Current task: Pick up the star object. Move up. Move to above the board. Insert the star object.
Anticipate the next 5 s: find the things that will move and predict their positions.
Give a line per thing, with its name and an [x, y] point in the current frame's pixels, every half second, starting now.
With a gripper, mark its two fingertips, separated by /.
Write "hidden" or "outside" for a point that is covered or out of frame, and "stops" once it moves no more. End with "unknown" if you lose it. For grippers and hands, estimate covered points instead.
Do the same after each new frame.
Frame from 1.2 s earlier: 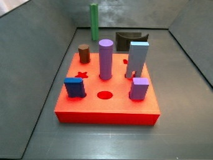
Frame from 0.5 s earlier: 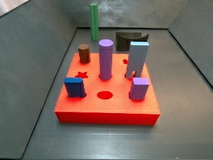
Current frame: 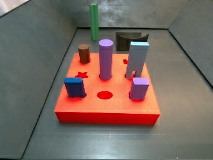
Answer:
green star peg: [95, 22] [95, 22] [95, 22] [95, 23] [95, 22] [95, 16] [93, 7] [90, 0] [88, 0] [89, 0] [92, 0]
gripper: [109, 2]/[89, 2] [106, 9]/[87, 9] [100, 11]/[91, 11] [100, 11]/[91, 11] [100, 10]/[91, 10] [100, 2]/[90, 2] outside outside outside outside outside

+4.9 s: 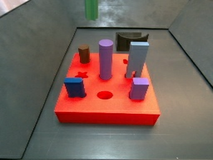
green star peg: [91, 0] [96, 0] [91, 3] [84, 16] [79, 31] [78, 40] [77, 44] [77, 45] [78, 47] [78, 49] [81, 53]
gripper: outside outside outside outside [88, 8]/[74, 4] [87, 22]/[73, 17] [86, 29]/[73, 24] [86, 30]/[73, 25] [87, 32]/[74, 27] [87, 34]/[74, 29] [90, 39]/[78, 34]

